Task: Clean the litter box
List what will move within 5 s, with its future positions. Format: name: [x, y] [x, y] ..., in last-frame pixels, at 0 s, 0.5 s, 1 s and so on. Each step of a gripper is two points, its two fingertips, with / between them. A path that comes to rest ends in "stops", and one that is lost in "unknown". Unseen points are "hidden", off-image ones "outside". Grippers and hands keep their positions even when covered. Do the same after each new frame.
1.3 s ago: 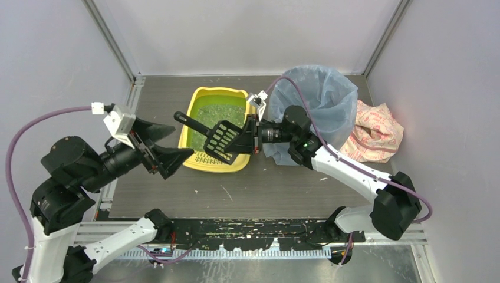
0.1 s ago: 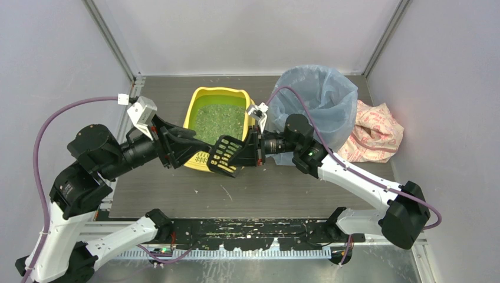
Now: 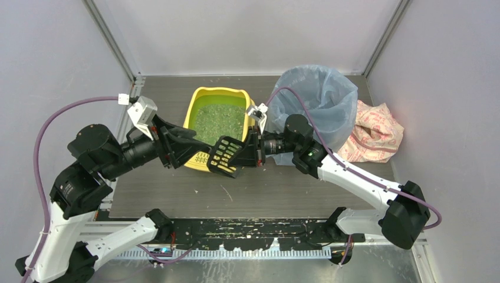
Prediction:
black slotted litter scoop: [215, 152] [208, 141] [201, 130] [195, 119] [200, 112] [206, 105] [212, 109] [211, 118] [215, 121] stops
robot's left gripper: [200, 132]/[207, 142] [208, 137]/[211, 141] [200, 136]/[202, 137] [184, 110]/[187, 111] [192, 87]/[195, 87] [199, 84]/[201, 84] [203, 95]/[205, 96] [205, 107]/[207, 107] [211, 111]/[213, 111] [216, 113]/[218, 113] [209, 116]/[211, 115]
robot's right gripper: [228, 163]/[228, 161] [227, 163]/[227, 162] [226, 163]/[227, 153] [231, 150]/[238, 138] [239, 151]/[248, 139] [235, 155]/[246, 146] [231, 155]/[242, 146] [235, 153]/[245, 144] [235, 154]/[246, 145] stops

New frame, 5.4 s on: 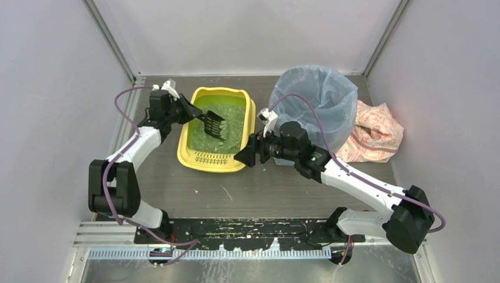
black slotted litter scoop: [209, 123] [209, 123] [210, 121] [211, 114] [207, 113] [205, 120] [219, 127] [210, 123] [209, 122] [215, 126] [218, 127]
robot's left gripper: [199, 112]/[200, 111] [195, 112]/[197, 111] [196, 109]/[198, 108] [198, 106]/[200, 105] [187, 100]/[188, 99] [188, 110]/[189, 109] [207, 114]/[209, 114] [200, 110]/[202, 109] [199, 108]/[201, 107] [205, 115]/[207, 114] [213, 120]/[214, 119]
robot's right gripper: [235, 156]/[246, 148] [235, 156]/[246, 149] [224, 131]/[235, 121] [225, 52]/[233, 52] [268, 46]/[276, 49] [267, 63]/[275, 67] [268, 59]/[276, 62] stops

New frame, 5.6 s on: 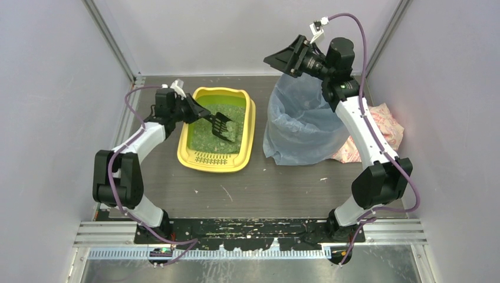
black slotted litter scoop: [219, 125] [206, 121] [204, 122] [202, 119] [200, 114] [201, 110] [205, 98] [211, 76] [256, 74] [290, 74] [283, 66]
green litter clump: [230, 129] [217, 126] [214, 128] [213, 123] [212, 117] [213, 113] [218, 101] [227, 80] [268, 82] [301, 91] [302, 108]
robot's left gripper: [207, 113]/[209, 112] [191, 110]/[192, 109] [191, 111]/[192, 110] [195, 112]/[196, 110] [181, 109]/[181, 108] [183, 103]/[183, 102] [187, 104]/[187, 102] [192, 71]/[192, 70] [240, 45]/[241, 43] [280, 61]/[281, 61] [295, 71]/[297, 73]
robot's right gripper: [265, 59]/[271, 64] [265, 61]/[271, 66] [264, 62]/[270, 67] [264, 62]/[269, 67] [264, 65]/[269, 70] [264, 65]/[269, 71] [264, 67]/[269, 72] [272, 59]/[277, 64] [288, 45]/[294, 49] [293, 51]/[300, 54] [296, 39]/[297, 45]

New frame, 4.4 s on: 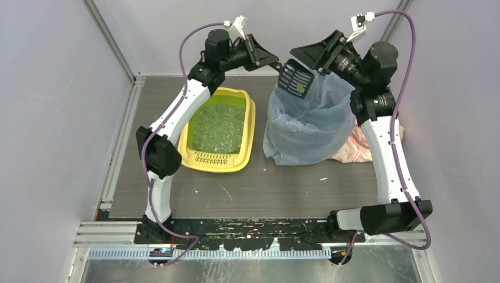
black slotted litter scoop: [291, 75] [284, 68] [272, 53] [241, 80] [211, 108] [211, 125] [216, 131] [218, 131] [219, 129] [212, 117] [205, 105]
green litter clump: [301, 88] [302, 105] [303, 120] stops
robot's left gripper: [277, 60]/[278, 59] [296, 72]/[298, 74] [259, 38]/[261, 38] [196, 39]/[197, 38] [193, 96]/[195, 95] [202, 114]/[205, 113] [208, 116]/[210, 116] [215, 119]/[217, 119] [209, 118]/[210, 116] [202, 113]/[203, 112] [188, 99]/[189, 97]
robot's right gripper: [293, 50]/[300, 53] [295, 41]/[297, 47] [305, 31]/[303, 36] [301, 39]/[299, 44] [296, 44]/[296, 51] [295, 46]/[294, 52] [294, 48]/[294, 54] [293, 49]/[293, 56] stops

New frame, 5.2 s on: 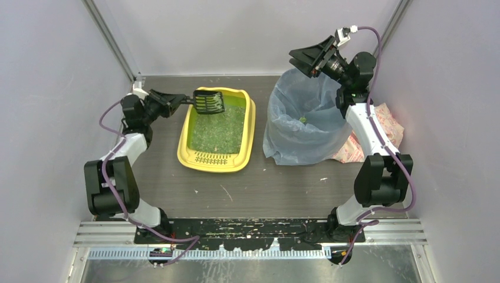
black slotted litter scoop: [202, 102] [204, 98] [205, 99] [205, 95] [208, 86] [243, 67] [269, 63] [288, 70] [290, 82] [269, 61] [244, 65]
green litter clump: [216, 98] [212, 94] [214, 95] [216, 92] [217, 82] [253, 65] [280, 66] [298, 87] [302, 119] stops
robot's left gripper: [184, 97]/[185, 96] [185, 97]/[185, 95] [187, 96]/[186, 95] [188, 90]/[187, 89] [189, 82]/[189, 81] [220, 52]/[220, 50] [255, 56]/[256, 54] [277, 53]/[278, 53] [287, 68]/[288, 69] [276, 37]/[278, 37] [199, 43]/[200, 42]
robot's right gripper: [291, 52]/[291, 59] [291, 52]/[291, 59] [291, 52]/[291, 60] [291, 53]/[290, 60] [290, 53]/[290, 61] [315, 33]/[309, 42] [336, 28]/[326, 36] [332, 34]/[323, 42] [332, 34]/[322, 41] [330, 37]/[321, 44] [327, 41]/[318, 49]

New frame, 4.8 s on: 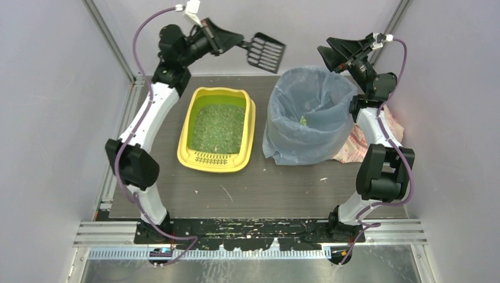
black slotted litter scoop: [259, 50] [229, 82] [204, 108] [213, 115] [221, 121] [227, 124] [231, 123] [232, 131] [227, 132] [217, 128] [218, 110]
robot's left gripper: [240, 36]/[242, 35] [197, 65]/[198, 64] [196, 95]/[198, 95] [212, 113]/[214, 112] [220, 115]/[222, 115] [216, 111]/[218, 111] [224, 107]/[226, 106] [229, 116]/[231, 116] [227, 121]/[230, 121] [212, 116]/[214, 116] [213, 93]/[215, 93]

